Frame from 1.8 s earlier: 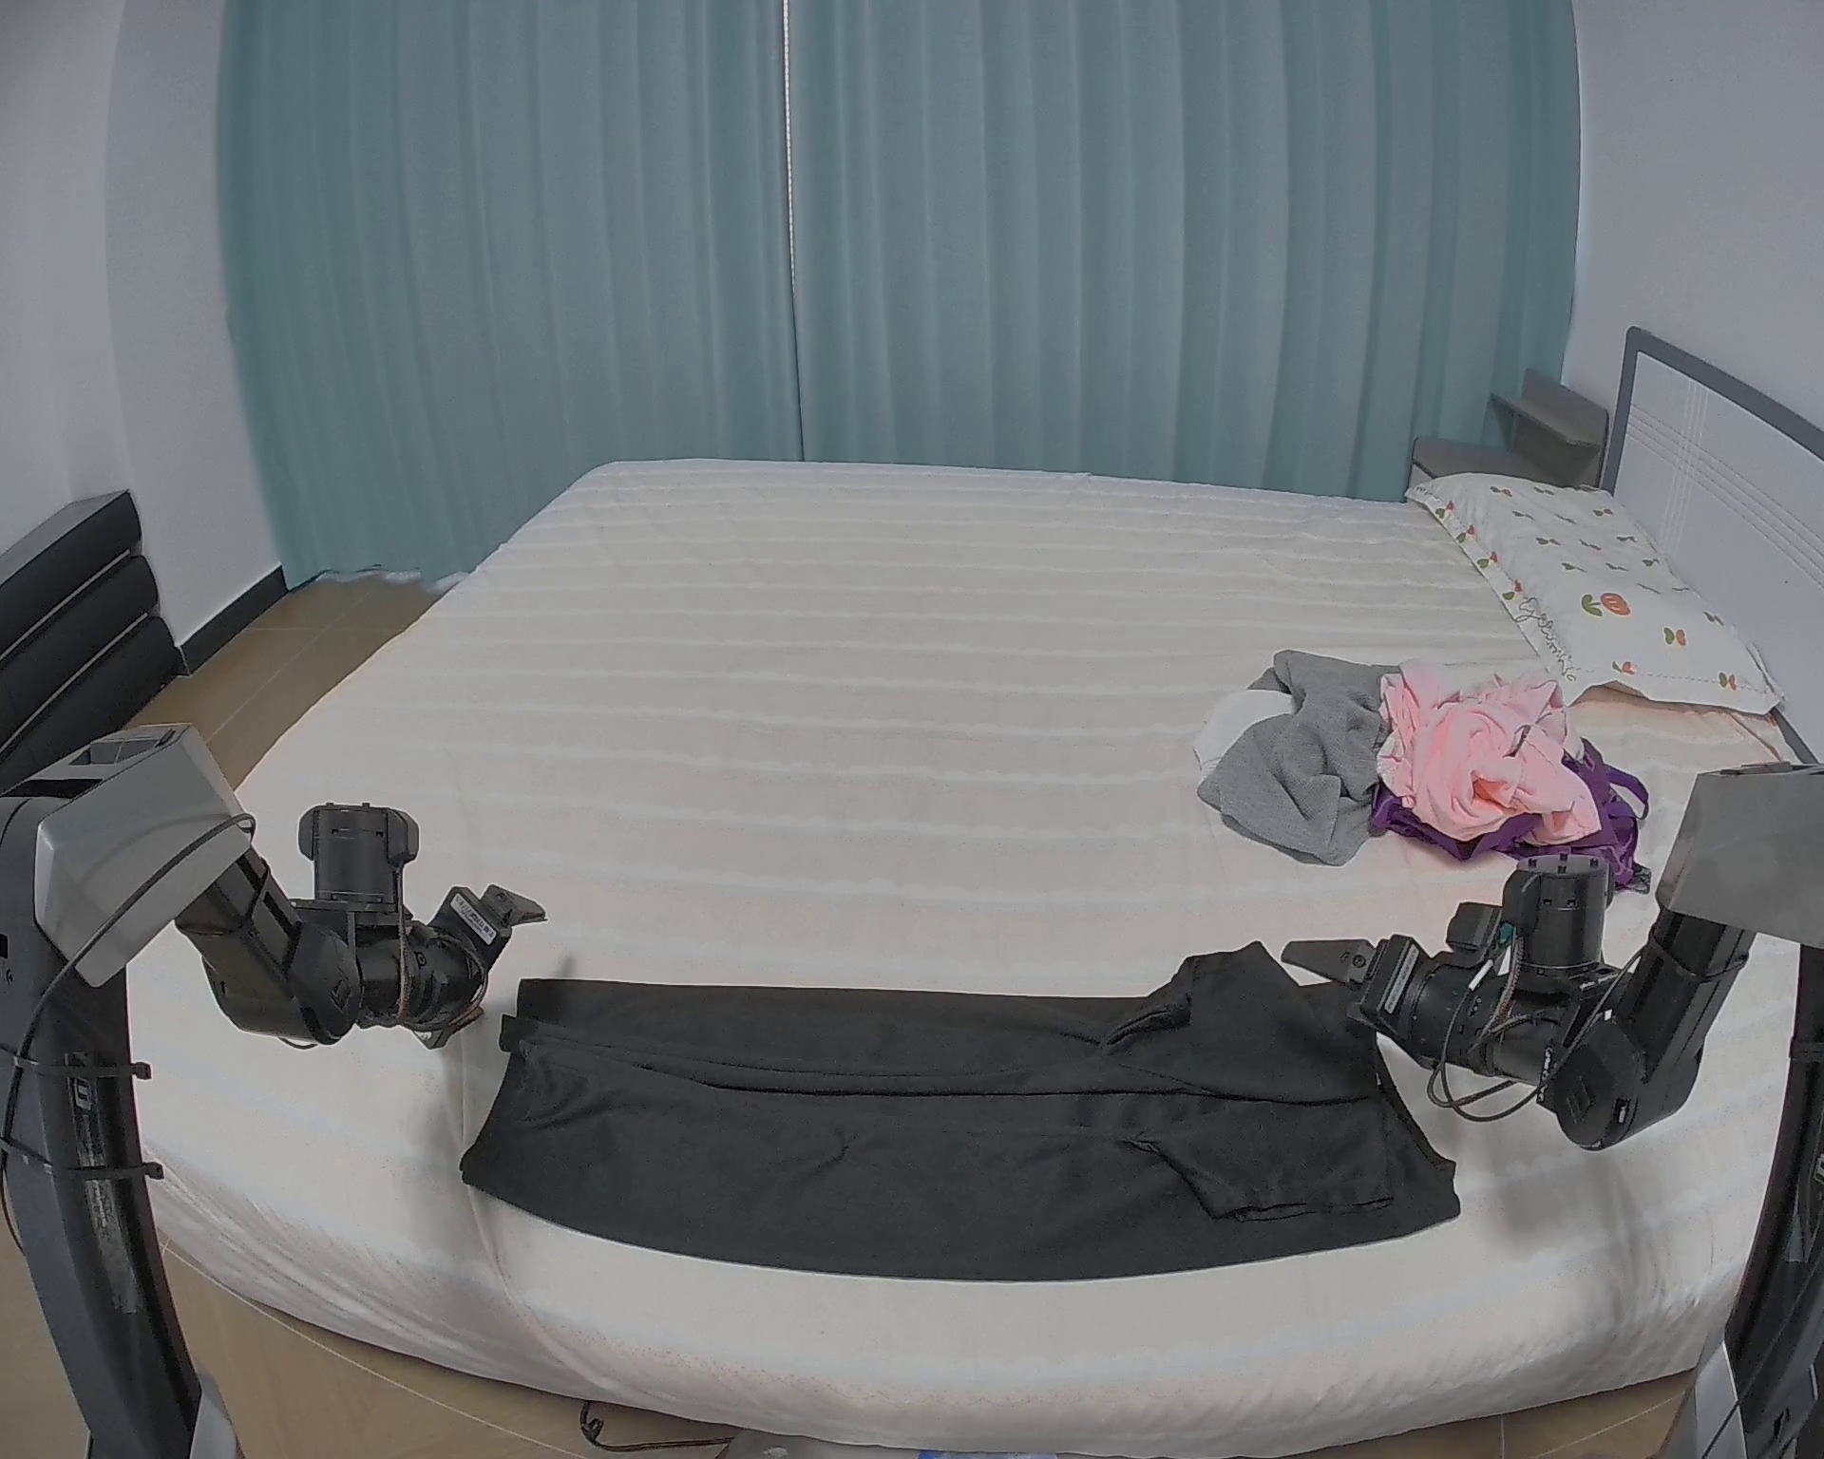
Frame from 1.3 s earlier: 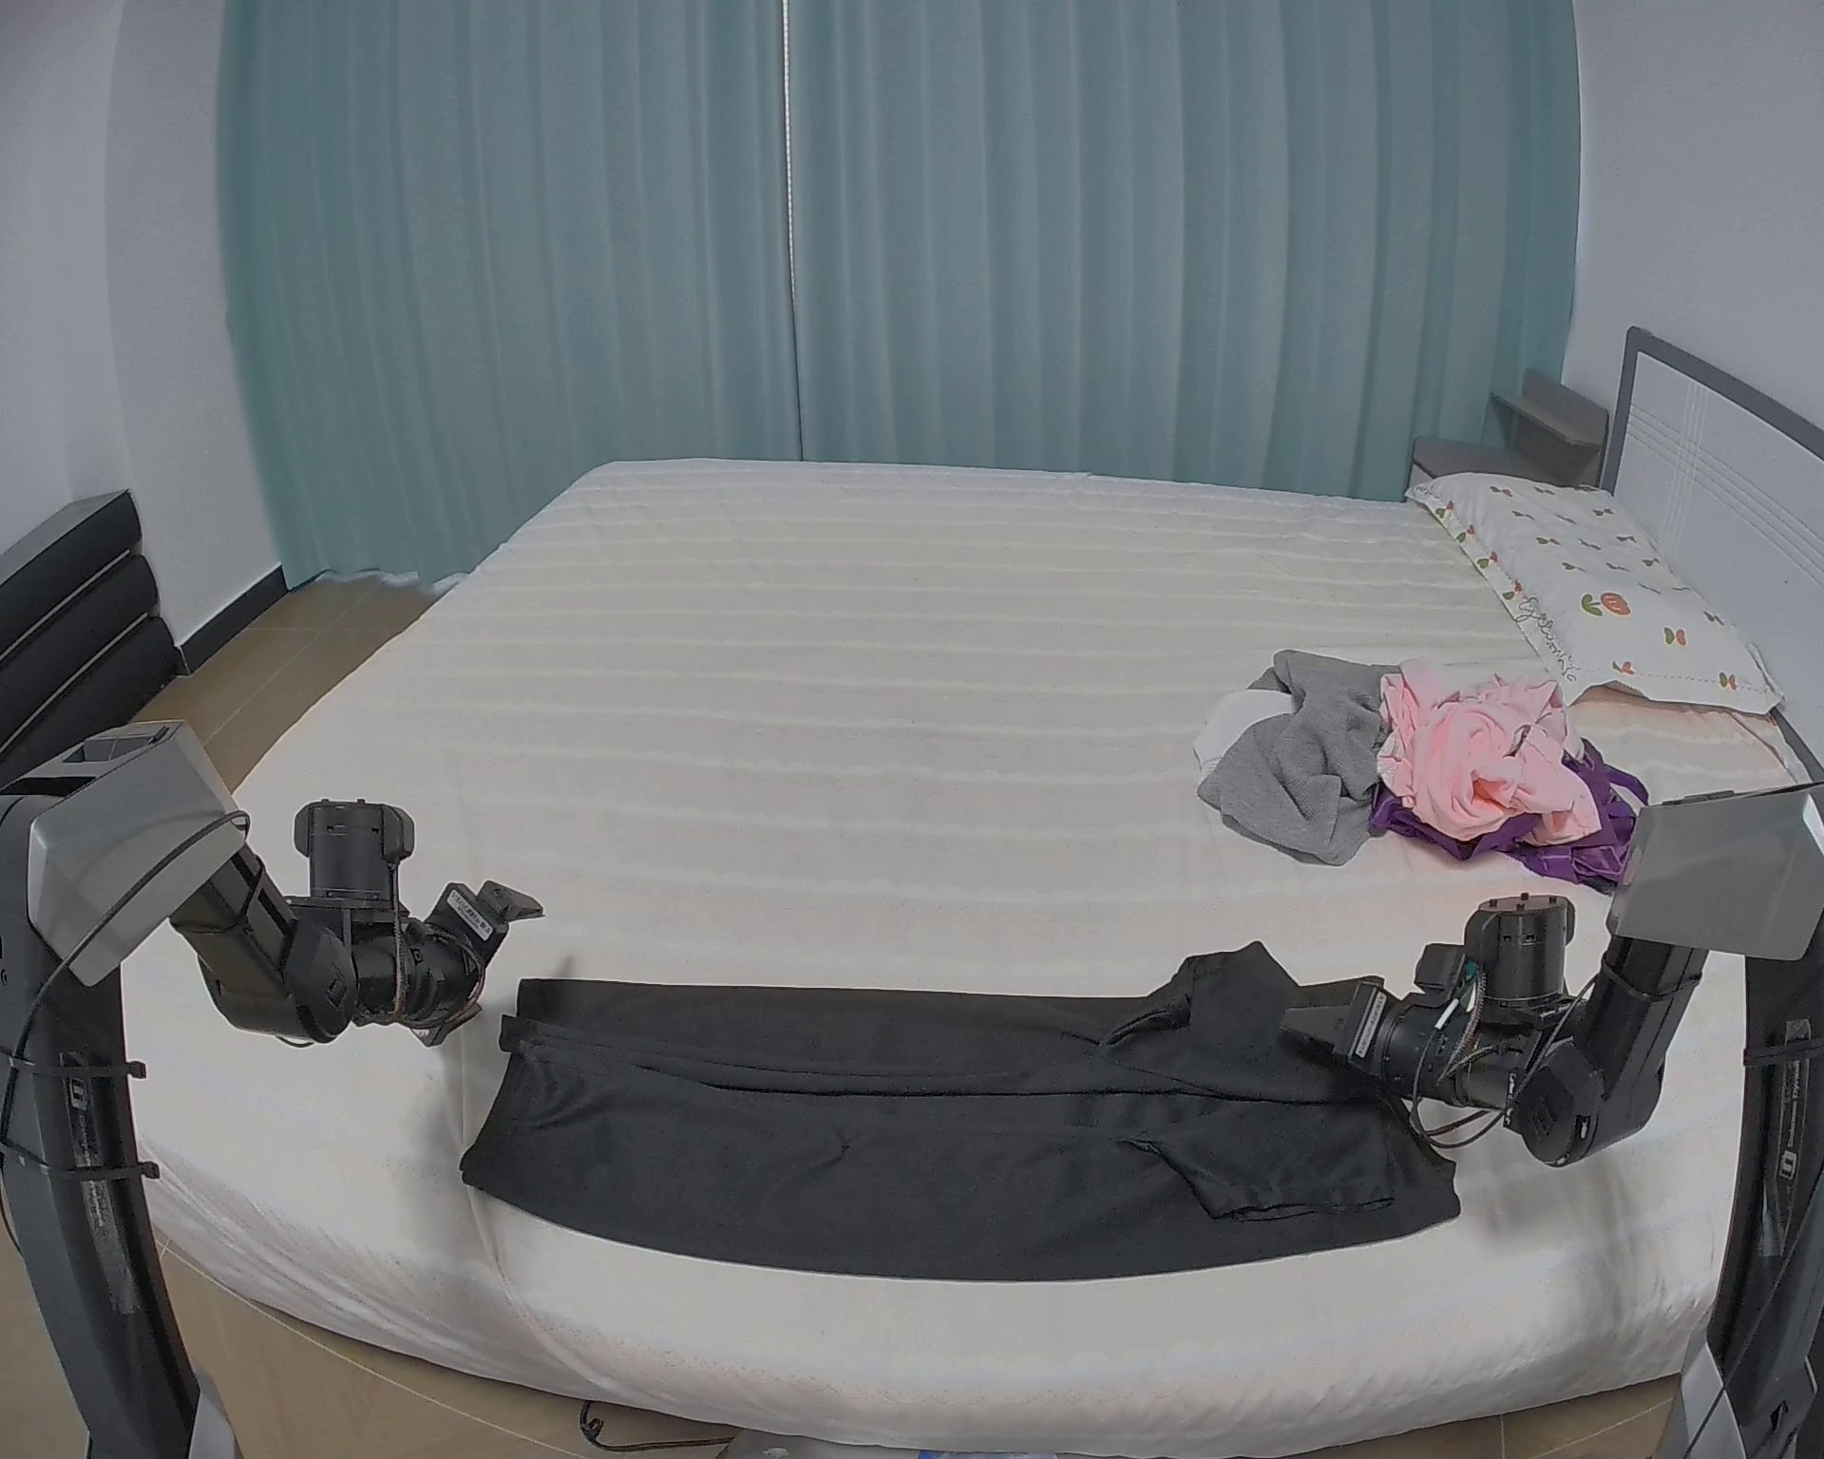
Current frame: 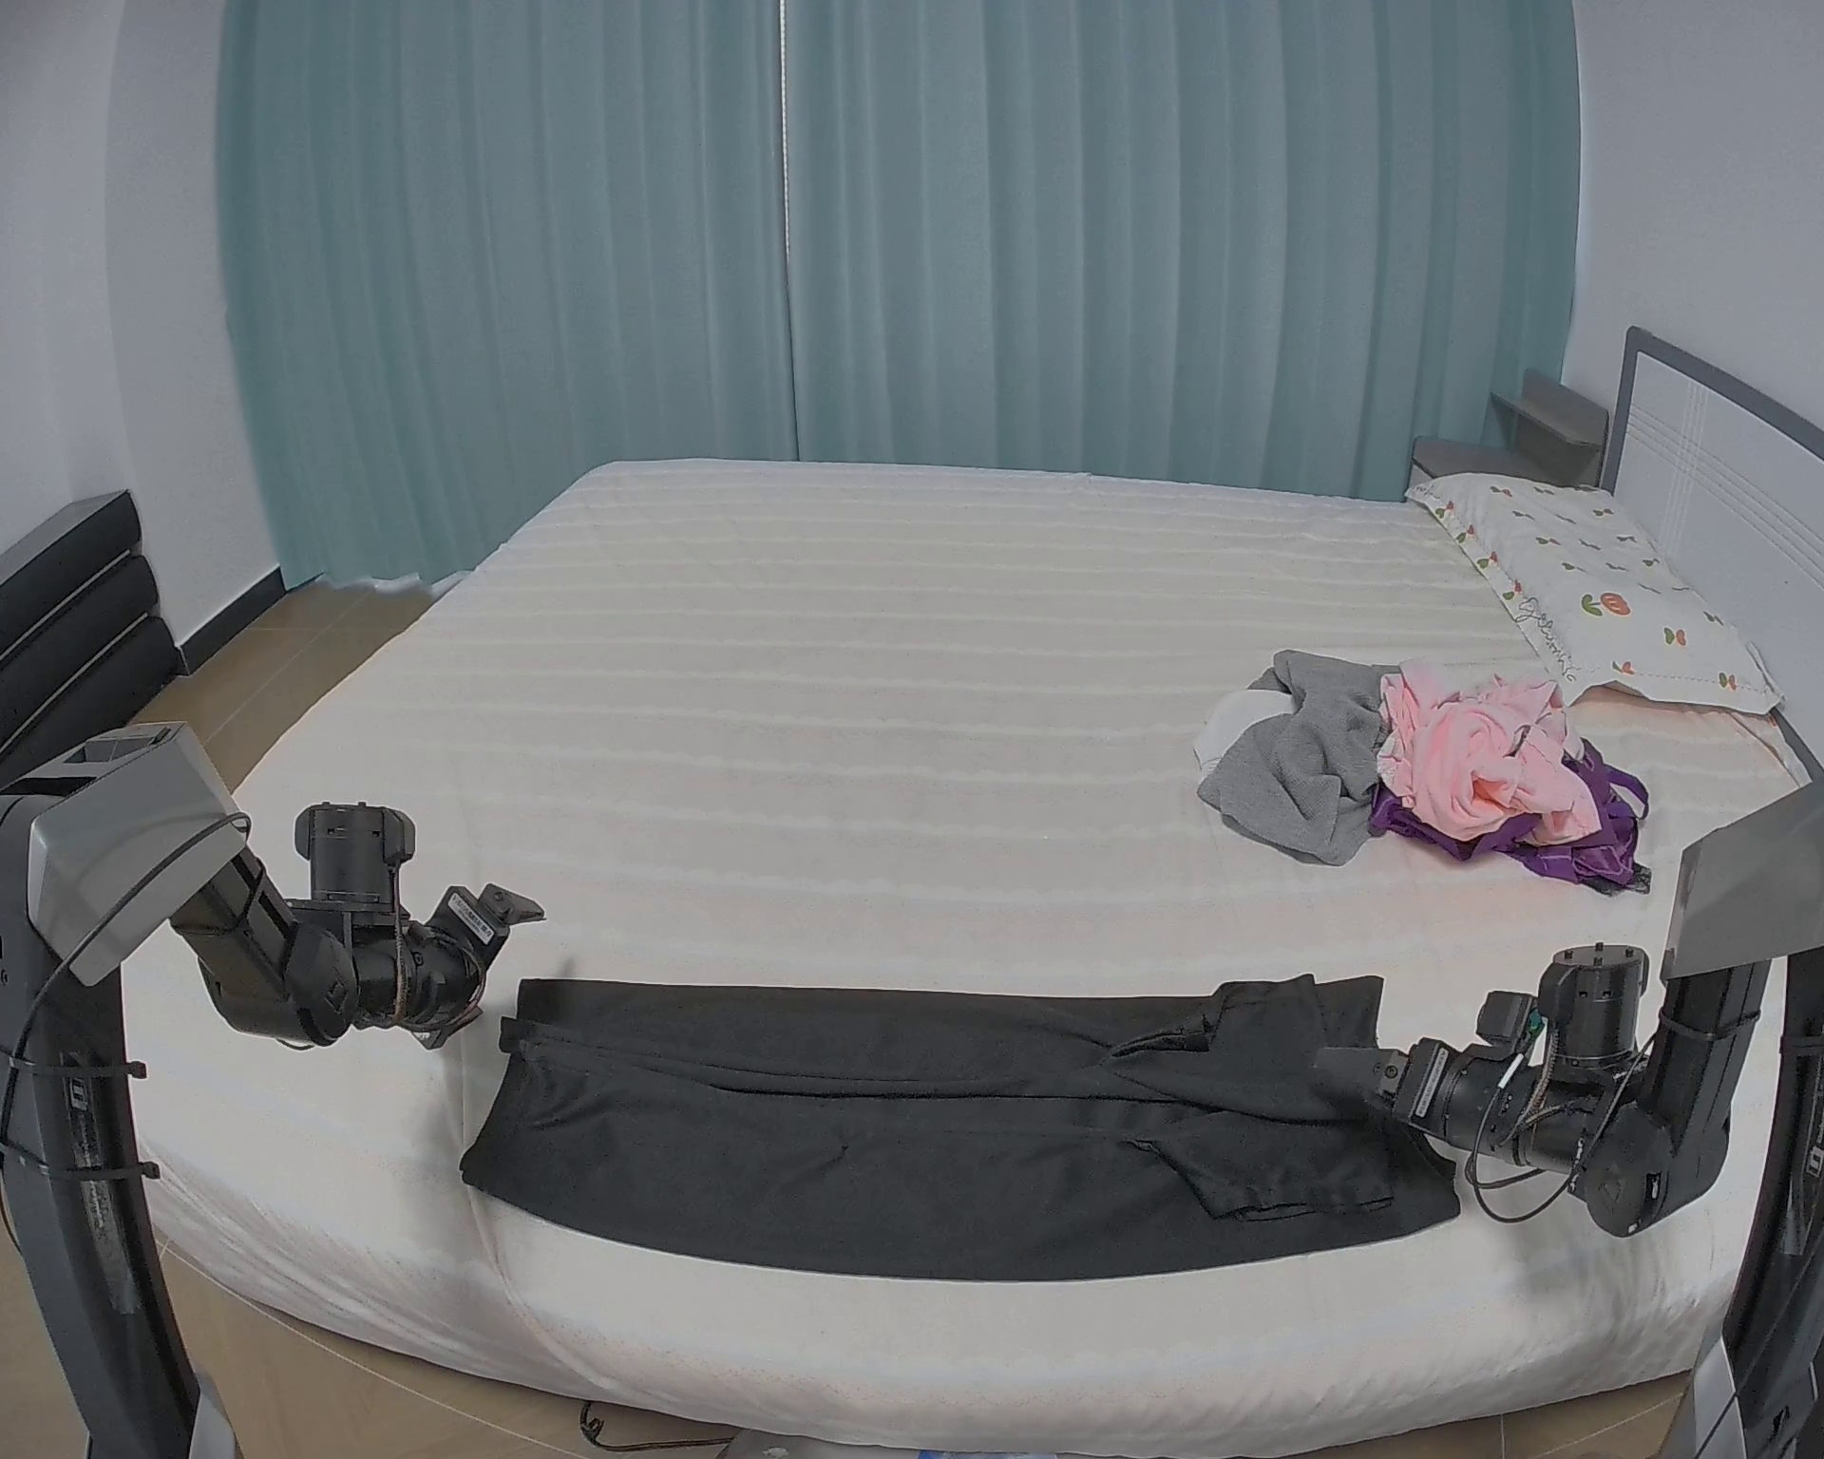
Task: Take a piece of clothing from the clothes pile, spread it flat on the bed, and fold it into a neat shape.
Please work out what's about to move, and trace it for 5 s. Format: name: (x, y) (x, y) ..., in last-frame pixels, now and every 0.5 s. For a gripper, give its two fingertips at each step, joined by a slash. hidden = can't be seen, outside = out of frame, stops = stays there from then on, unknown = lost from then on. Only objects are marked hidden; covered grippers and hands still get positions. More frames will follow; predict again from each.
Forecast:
robot's left gripper: (477, 1005)/(535, 912) (476, 1003)/(534, 910) (480, 1003)/(537, 910) (480, 1003)/(537, 910) (480, 1002)/(538, 909) (480, 1002)/(538, 909) (479, 1002)/(537, 909) (480, 1003)/(537, 910) (479, 1003)/(538, 910) (477, 1009)/(535, 914) (493, 1059)/(568, 968)
robot's right gripper: (1324, 1059)/(1388, 1091) (1286, 961)/(1363, 1018) (1178, 950)/(1268, 1016) (1136, 976)/(1233, 1041) (1110, 974)/(1208, 1036) (1061, 915)/(1152, 987) (1111, 882)/(1198, 959) (1249, 924)/(1329, 992) (1267, 988)/(1344, 1051) (1294, 996)/(1369, 1062) (1334, 1008)/(1402, 1093)

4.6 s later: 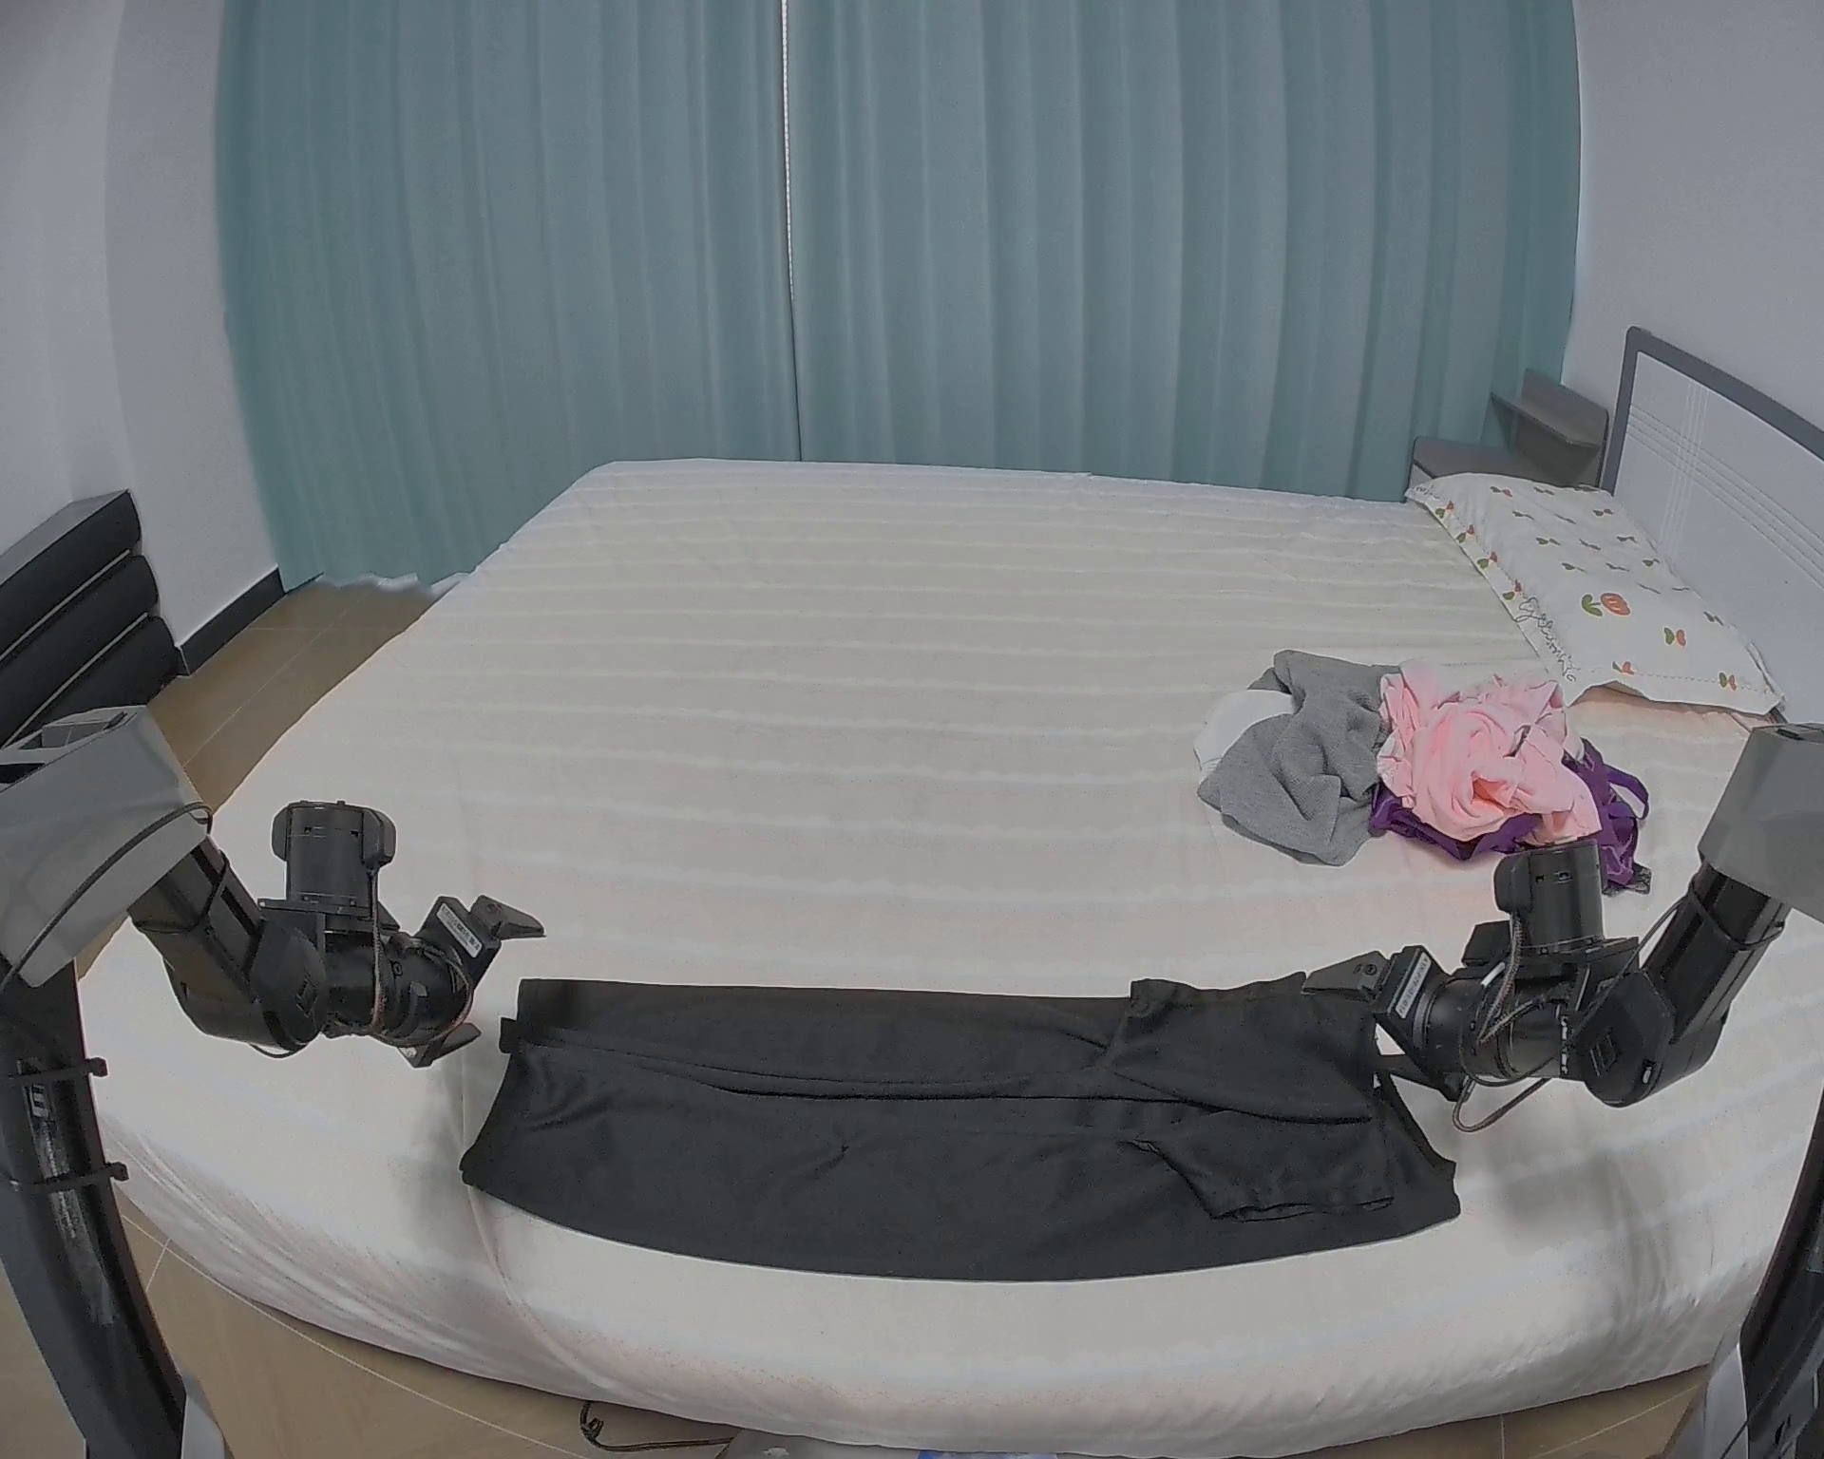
black short-sleeved shirt: (972, 1126) (972, 1126) (972, 1124) (972, 1123) (972, 1123) (969, 1123) (958, 1093) (955, 1066) (957, 1078) (963, 1091) (969, 1106)
robot's left gripper: (479, 1025)/(540, 929) (491, 1059)/(568, 970) (521, 1017)/(528, 1009) (508, 989)/(513, 983) (511, 985)/(516, 979) (509, 980)/(514, 974) (505, 910)/(511, 904) (487, 889)/(492, 883) (489, 912)/(494, 907) (483, 995)/(488, 990) (492, 1044)/(498, 1040)
robot's right gripper: (1309, 988)/(1381, 1062) (1337, 1013)/(1406, 1099) (1325, 1037)/(1401, 1118) (1311, 1050)/(1397, 1126) (1319, 1071)/(1367, 1112) (1349, 1076)/(1354, 1080) (1370, 916)/(1374, 921) (1366, 847)/(1369, 852) (1372, 842)/(1376, 846) (1379, 948)/(1383, 952) (1381, 1028)/(1385, 1031)

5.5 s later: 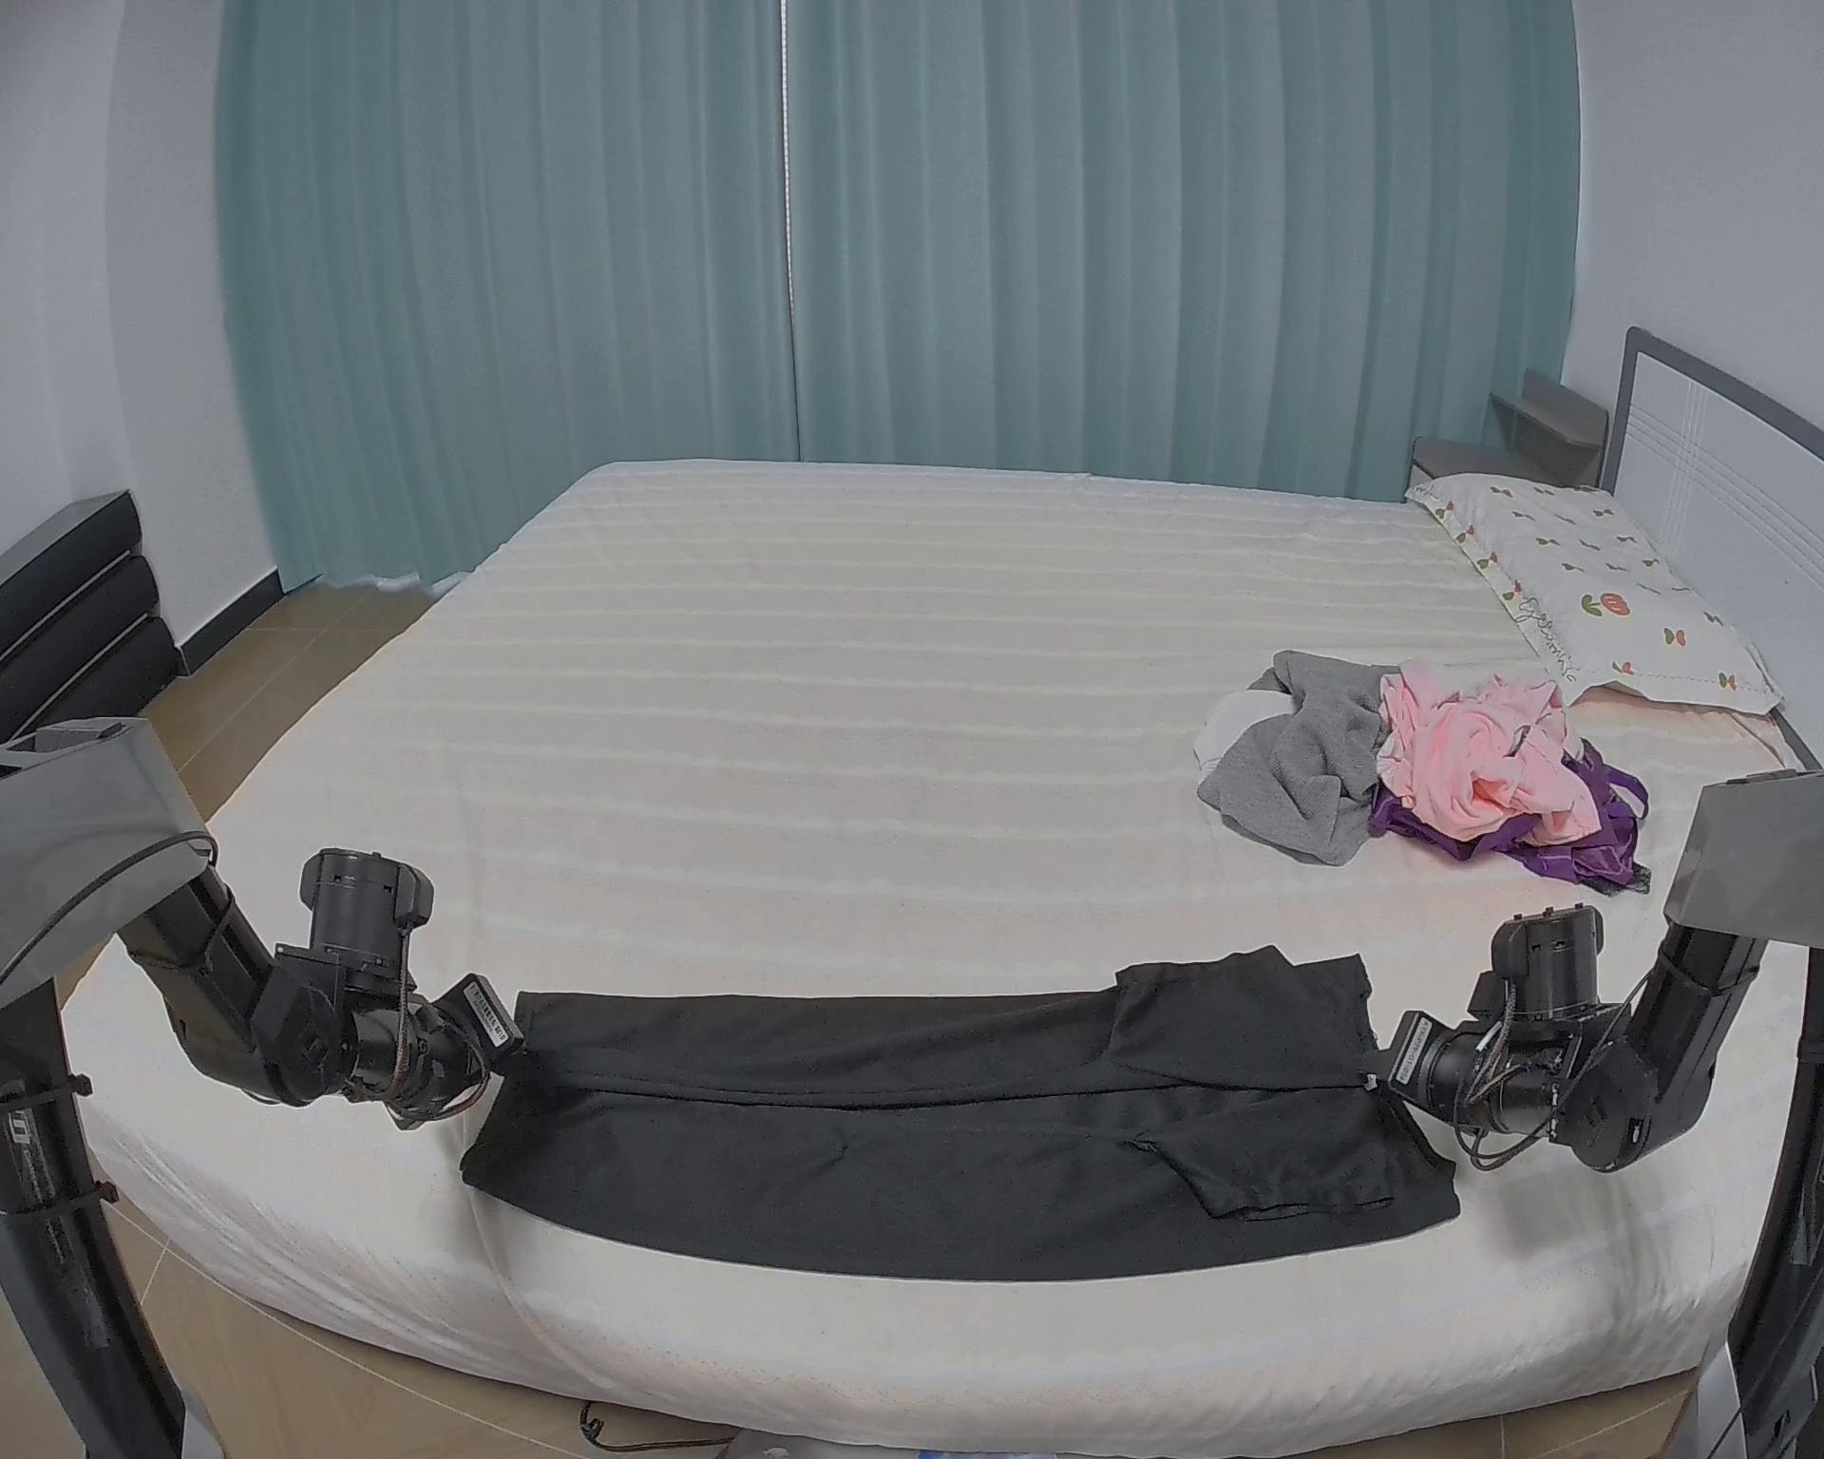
robot's left gripper: (486, 1067)/(516, 1044) (457, 1047)/(542, 963) (491, 1091)/(577, 1020) (506, 1090)/(599, 1050) (527, 1106)/(532, 1104) (521, 1114)/(526, 1112) (521, 1115)/(527, 1113) (520, 1114)/(526, 1111) (521, 1112)/(526, 1110) (516, 1106)/(521, 1103) (457, 1090)/(543, 1033)
robot's right gripper: (1371, 1064)/(1386, 1072) (1361, 962)/(1425, 1038) (1377, 984)/(1430, 1068) (1366, 1011)/(1422, 1090) (1351, 1042)/(1415, 1104) (1322, 1076)/(1392, 1117) (1355, 1110)/(1359, 1112) (1374, 1070)/(1379, 1073) (1370, 1057)/(1374, 1059) (1343, 1036)/(1396, 1079) (1384, 1011)/(1425, 1087)

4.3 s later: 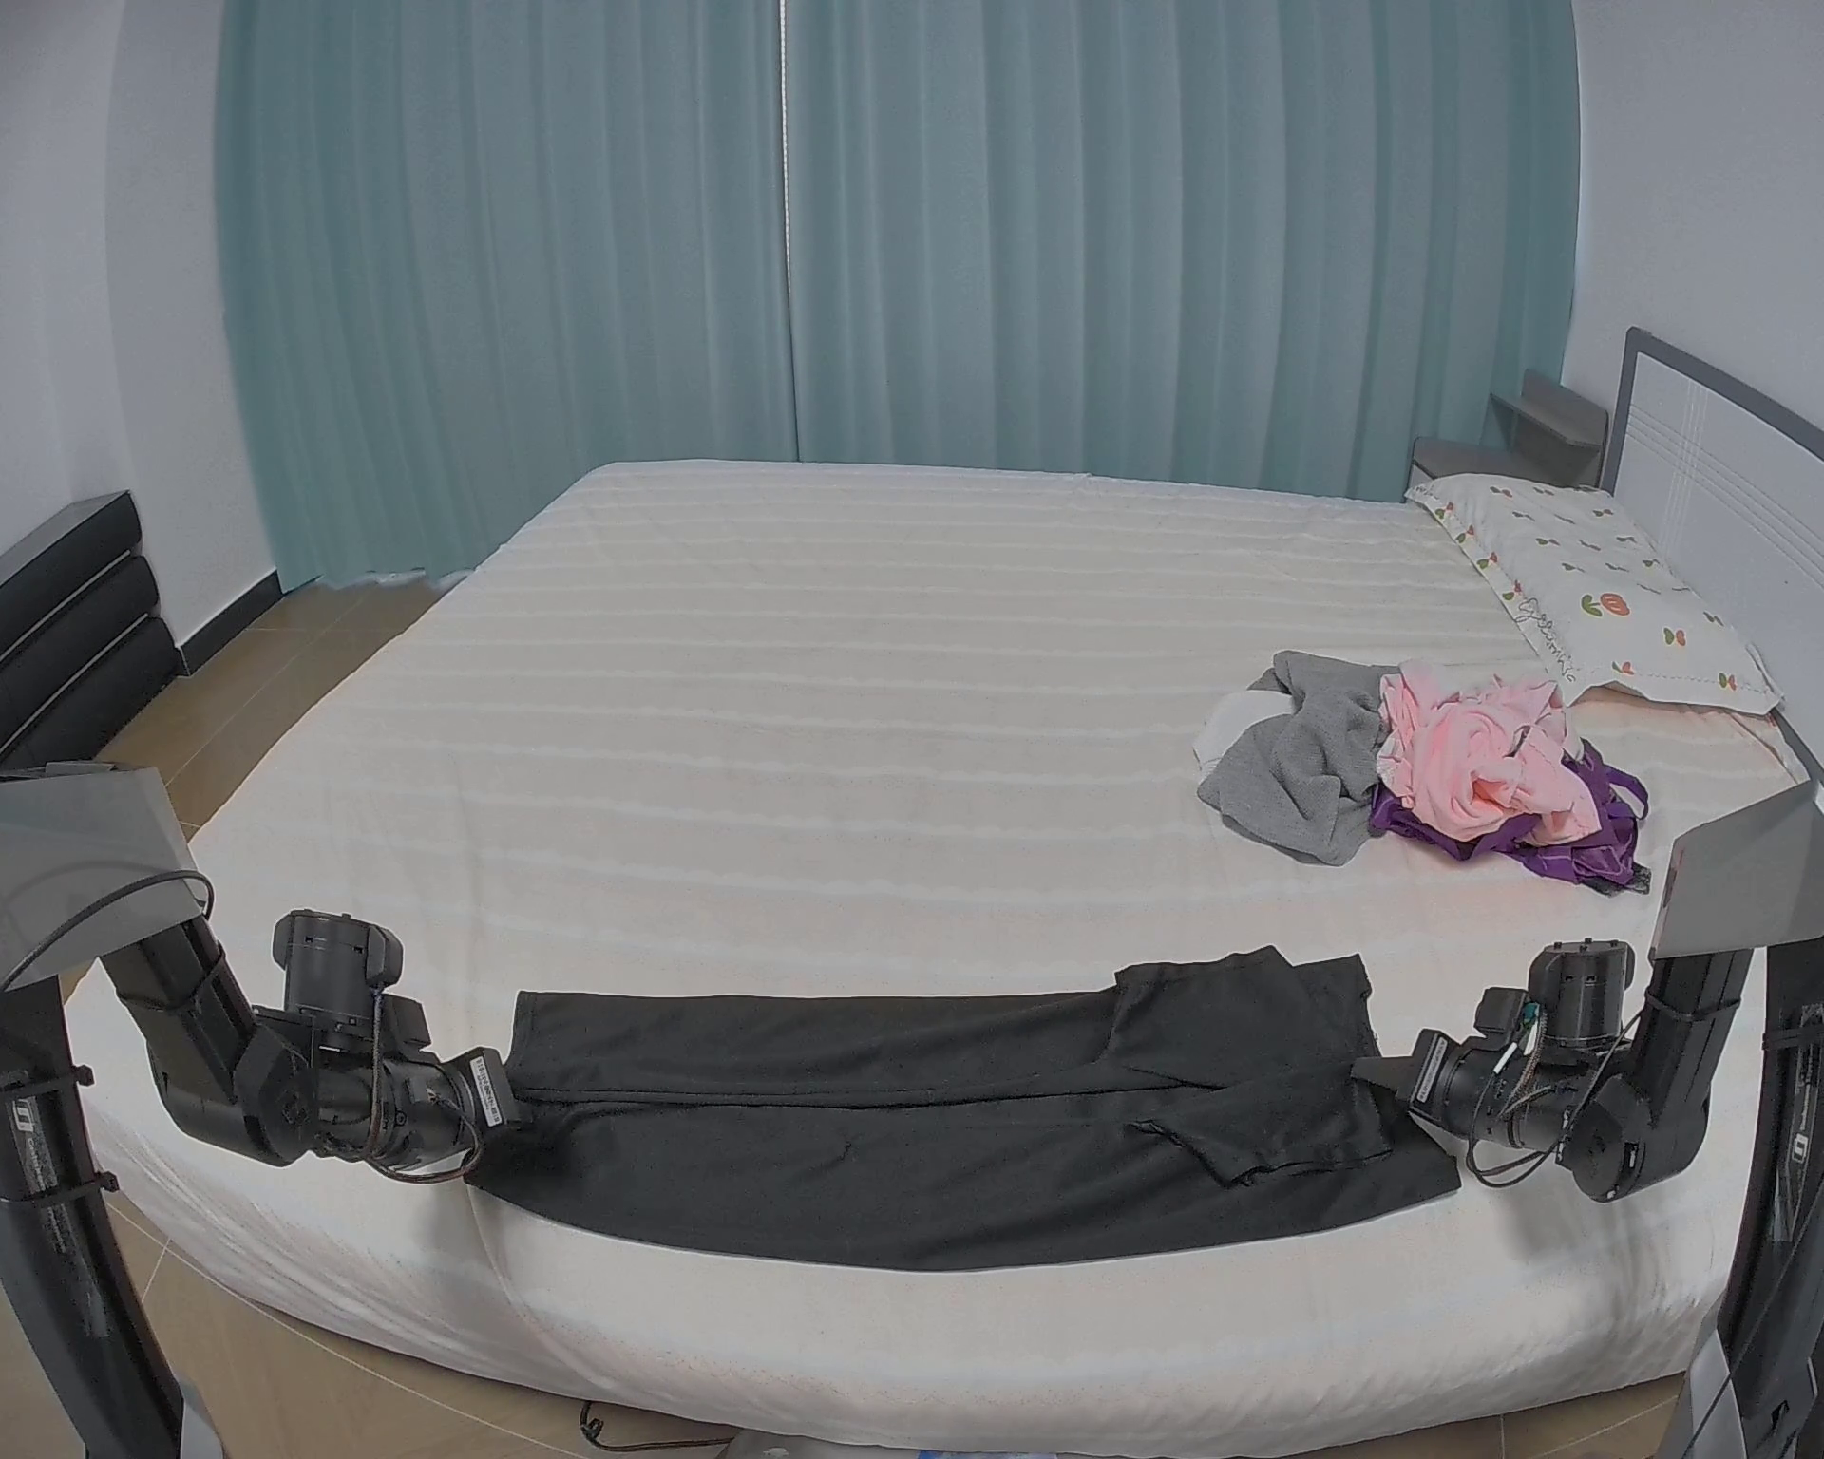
robot's left gripper: (520, 1113)/(525, 1111) (494, 1092)/(524, 1076) (436, 1031)/(521, 960) (463, 995)/(552, 929) (494, 1057)/(595, 1023) (508, 1088)/(607, 1059) (547, 1072)/(556, 1069) (541, 1056)/(550, 1053) (537, 1040)/(546, 1036) (506, 1054)/(579, 1025) (498, 1056)/(600, 1015)
robot's right gripper: (1361, 1067)/(1373, 1074) (1367, 1011)/(1417, 1076) (1388, 1021)/(1422, 1108) (1392, 1030)/(1421, 1122) stops

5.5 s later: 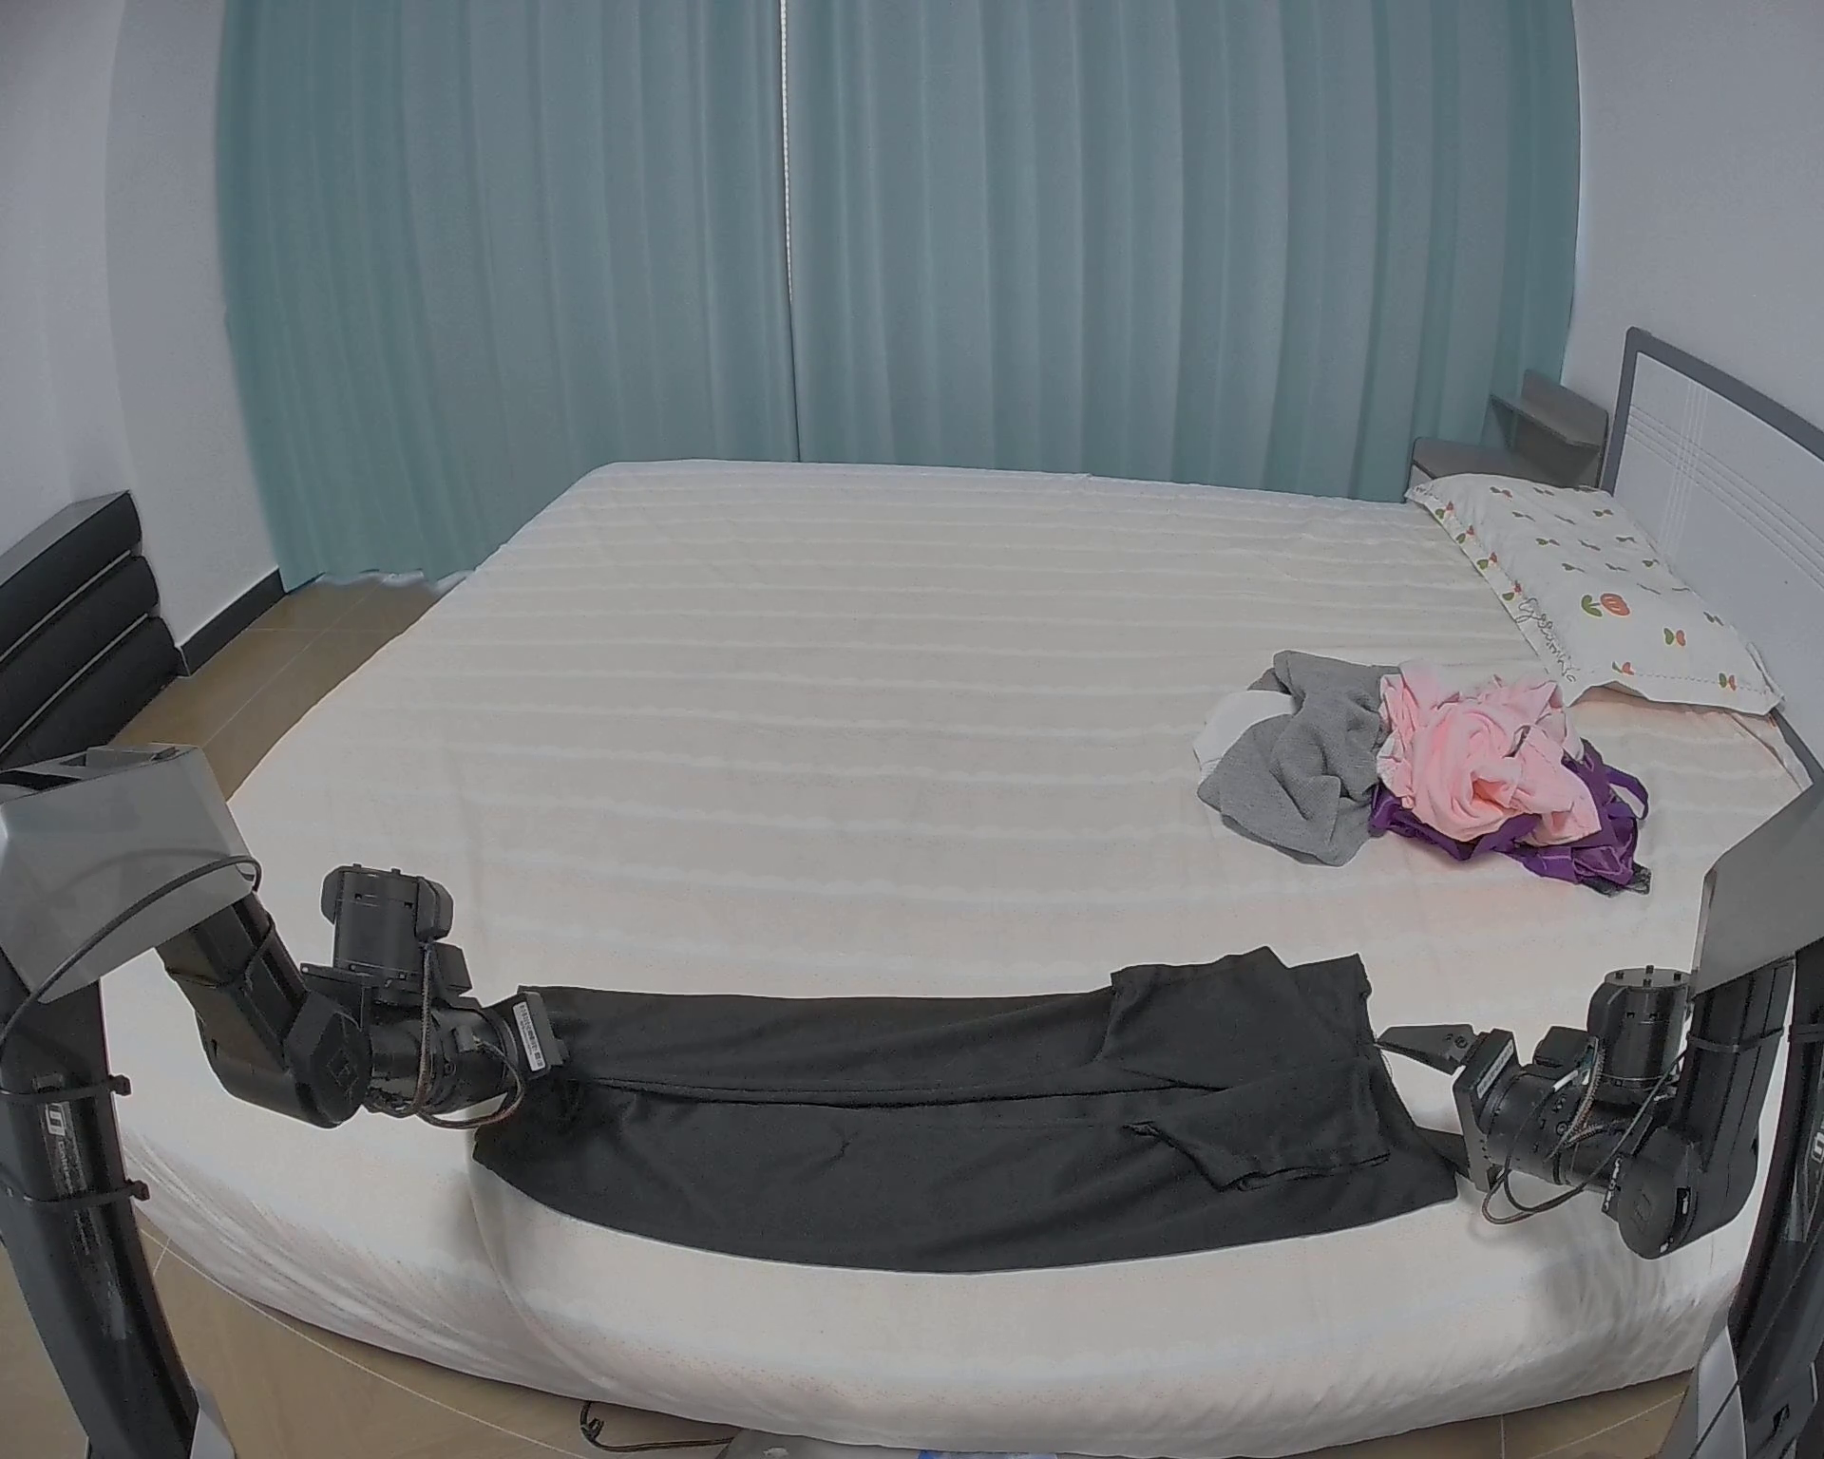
black short-sleeved shirt: (972, 1111) (972, 1111) (992, 1064) (968, 1050) (929, 1048) (889, 1046) (798, 1048) (752, 1055) (732, 1059) (730, 1058) (806, 1058)
robot's left gripper: (552, 1053)/(564, 1049) (555, 1055)/(563, 1052) (557, 1037)/(565, 1034) (573, 1019)/(581, 1015) (587, 950)/(595, 945) (658, 913)/(667, 908) (775, 890)/(786, 885) (805, 934)/(897, 902) (737, 959)/(860, 893) (640, 1048)/(725, 935) (613, 1078)/(684, 964)

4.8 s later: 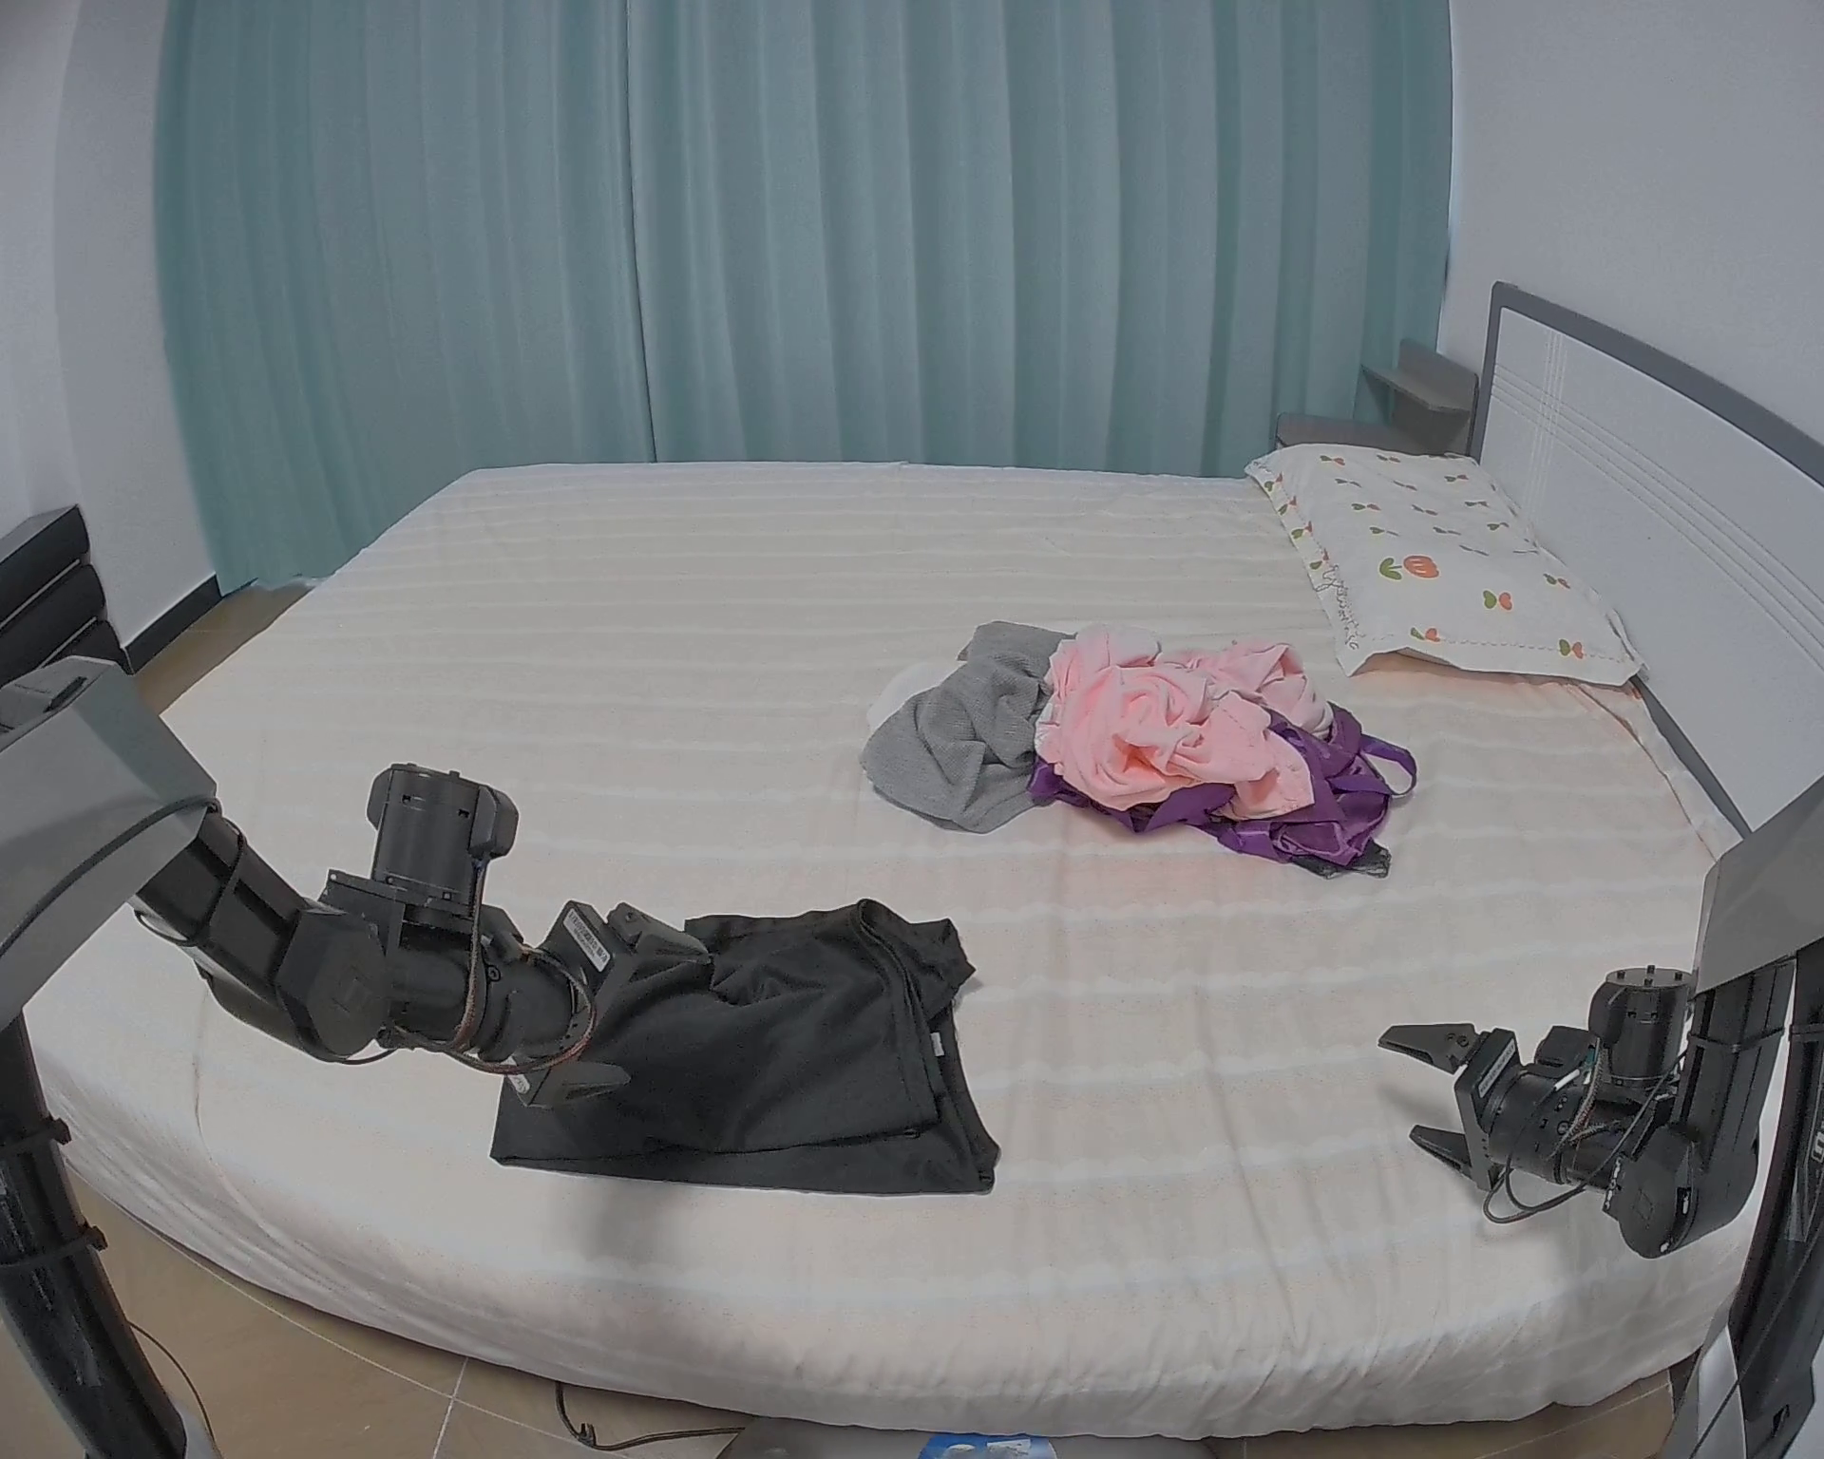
black short-sleeved shirt: (755, 1057) (882, 1059) (990, 1063) (1026, 1080) stops
robot's left gripper: (623, 1067)/(697, 951) (615, 1088)/(685, 975) (616, 1093)/(688, 982) (618, 1091)/(690, 980) (617, 1092)/(690, 982) (617, 1092)/(690, 983) (617, 1093)/(690, 983) (617, 1095)/(689, 985) (616, 1097)/(689, 988) (628, 1076)/(704, 969) (727, 982)/(817, 890)
robot's right gripper: (1385, 1041)/(1415, 1132) (1364, 1035)/(1399, 1121) (1216, 1028)/(1272, 1089) (1156, 1042)/(1226, 1081) (1175, 1082)/(1219, 1097) (1240, 1114)/(1244, 1115) (1218, 1119)/(1287, 1134) (1178, 985)/(1262, 1016) (1130, 908)/(1218, 944) (1181, 922)/(1185, 924) (1225, 906)/(1229, 908)

